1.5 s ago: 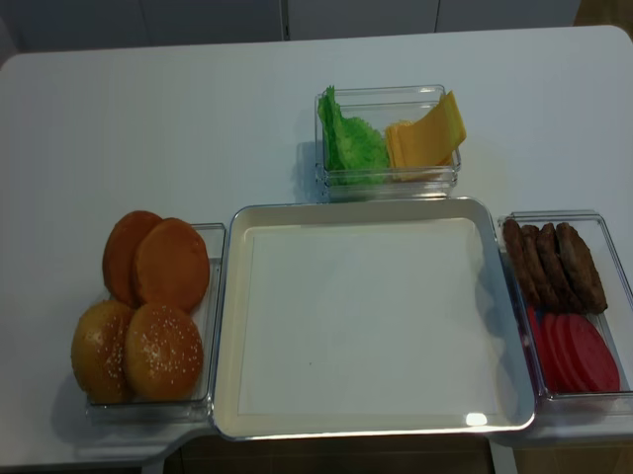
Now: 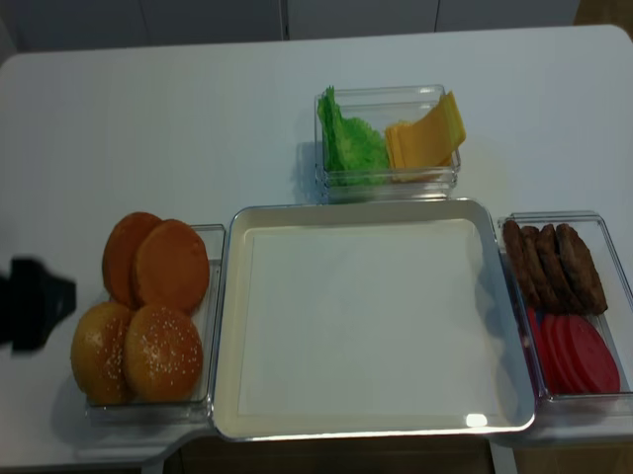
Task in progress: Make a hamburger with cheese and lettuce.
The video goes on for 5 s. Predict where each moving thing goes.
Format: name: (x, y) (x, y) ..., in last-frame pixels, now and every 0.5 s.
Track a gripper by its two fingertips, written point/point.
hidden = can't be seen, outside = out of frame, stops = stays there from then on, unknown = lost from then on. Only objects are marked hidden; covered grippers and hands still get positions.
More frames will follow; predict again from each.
bottom bun: (135, 259) (135, 259) (135, 259) (135, 259) (135, 259) (133, 259) (130, 251) (125, 197) (162, 166) (222, 162) hidden
sesame top bun: (163, 353) (163, 353) (163, 353) (163, 353) (163, 353) (163, 351) (162, 346) (162, 338) stops
sesame top bun: (106, 353) (106, 353) (106, 353) (106, 353) (106, 353) (105, 353) (104, 347) (105, 337) (106, 333) (106, 333) hidden
clear plastic bun container: (158, 322) (158, 322) (158, 322) (158, 322) (158, 322) (157, 321) (157, 317) (159, 310) stops
black robot gripper: (74, 296)/(64, 299) (91, 272)/(79, 273) (107, 247)/(94, 248) (122, 235)/(104, 235) (135, 238)/(110, 238) (136, 241)/(119, 240) (132, 231)/(121, 229) (122, 177)/(113, 175) (161, 146)/(151, 145) (228, 144)/(218, 144) (276, 196)/(266, 197)

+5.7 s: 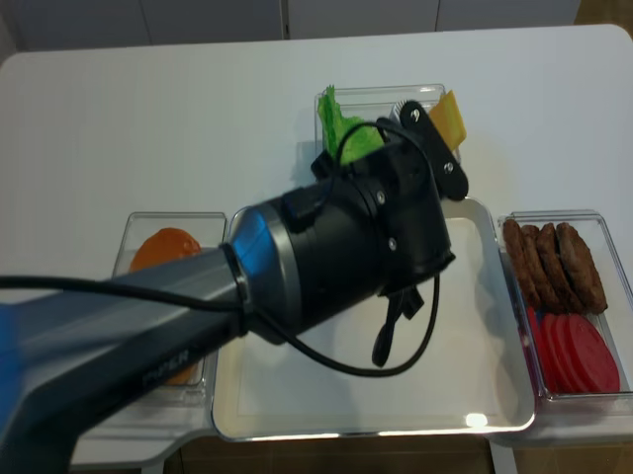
black robot gripper: (341, 267)/(332, 270) (349, 289)/(341, 293) (352, 297)/(344, 301) (353, 301)/(345, 305) (355, 302)/(347, 306) (367, 309)/(359, 313) (381, 317)/(363, 321) (396, 321)/(366, 327) (364, 273)/(334, 286) (280, 183)/(257, 200) outside

